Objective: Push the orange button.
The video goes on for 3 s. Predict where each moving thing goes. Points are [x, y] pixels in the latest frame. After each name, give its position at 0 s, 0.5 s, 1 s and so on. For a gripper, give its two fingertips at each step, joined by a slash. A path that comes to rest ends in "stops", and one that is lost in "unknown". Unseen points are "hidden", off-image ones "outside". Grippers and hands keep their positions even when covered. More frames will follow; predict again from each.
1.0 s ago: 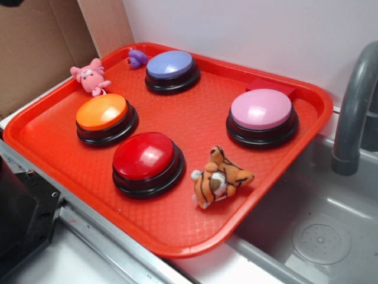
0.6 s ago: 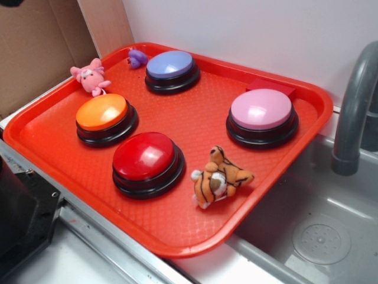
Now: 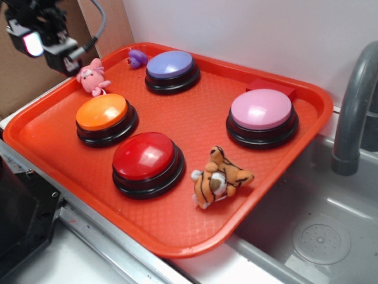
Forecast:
robot's right gripper: [45, 60]/[74, 76] [89, 87]/[117, 103] [96, 91]/[123, 108] [118, 107]/[145, 121] [95, 84]/[124, 102] [89, 85]/[119, 102] [95, 82]/[125, 94]

